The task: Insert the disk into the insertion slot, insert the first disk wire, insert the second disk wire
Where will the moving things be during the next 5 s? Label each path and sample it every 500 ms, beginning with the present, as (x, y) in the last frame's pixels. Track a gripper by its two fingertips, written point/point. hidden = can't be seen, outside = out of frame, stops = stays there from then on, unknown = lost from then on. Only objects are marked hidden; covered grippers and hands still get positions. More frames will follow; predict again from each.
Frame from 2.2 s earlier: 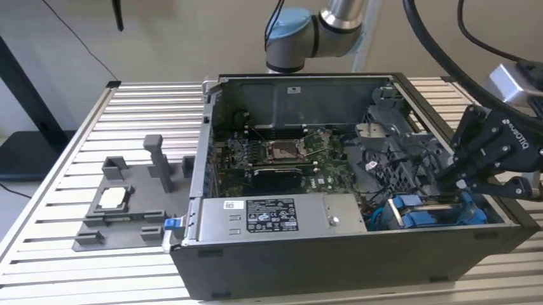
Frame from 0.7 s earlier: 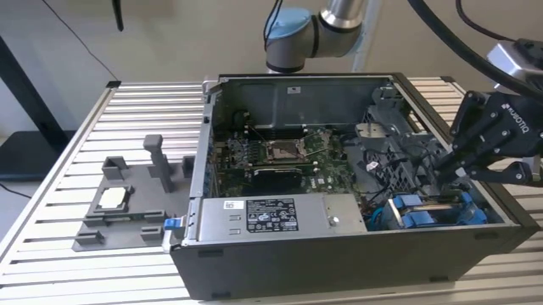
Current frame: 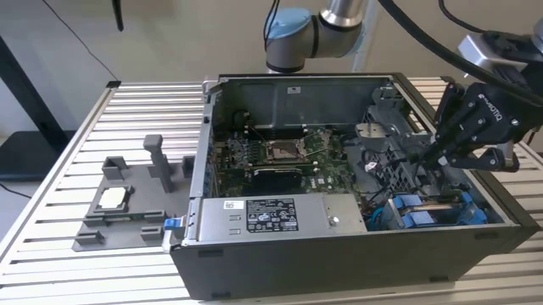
gripper: (424, 159)/(427, 167) (421, 152)/(424, 160) (416, 146)/(418, 154) (408, 145)/(411, 153) (405, 149)/(408, 157) (404, 152)/(407, 159) (405, 152)/(408, 160) (400, 155)/(403, 162) (404, 154)/(407, 162) (401, 154)/(405, 162) (398, 155)/(402, 162)

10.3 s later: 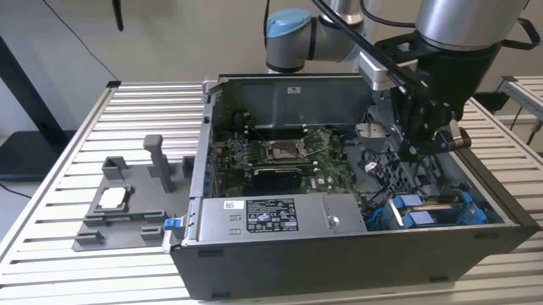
gripper: (404, 156)/(405, 157) (402, 154)/(407, 162) (403, 152)/(409, 160) (404, 154)/(409, 161) (404, 156)/(410, 163) (407, 159)/(409, 162) (407, 160)/(409, 162) (408, 161)/(409, 161) (406, 160)/(413, 168) (407, 162)/(415, 172) (408, 162)/(417, 172)

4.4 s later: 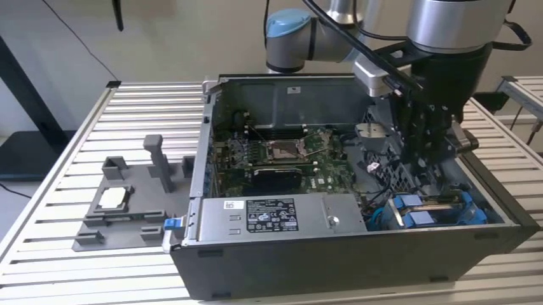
black disk cable with white tag: (384, 166) (384, 166) (385, 166) (386, 167) (389, 168) (391, 170) (392, 171) (394, 172) stops
gripper: (407, 162)/(415, 172) (408, 162)/(417, 172) (410, 164)/(417, 171) (412, 166)/(415, 170) (416, 169)/(419, 172) (418, 174)/(421, 176) (419, 178)/(422, 181) (420, 183)/(422, 186) (422, 186)/(425, 189) stops

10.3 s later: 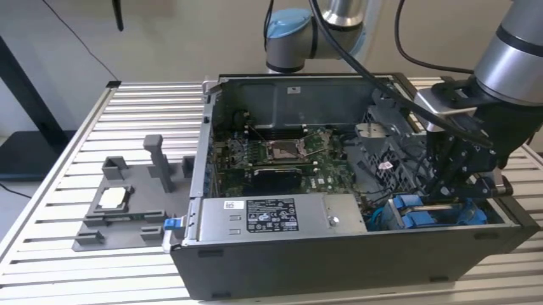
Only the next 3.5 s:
gripper: (430, 194)/(432, 197) (430, 194)/(432, 197) (430, 194)/(432, 197) (429, 191)/(434, 199) (430, 189)/(435, 197) (432, 187)/(437, 195) (434, 184)/(440, 192) (436, 180)/(442, 189)

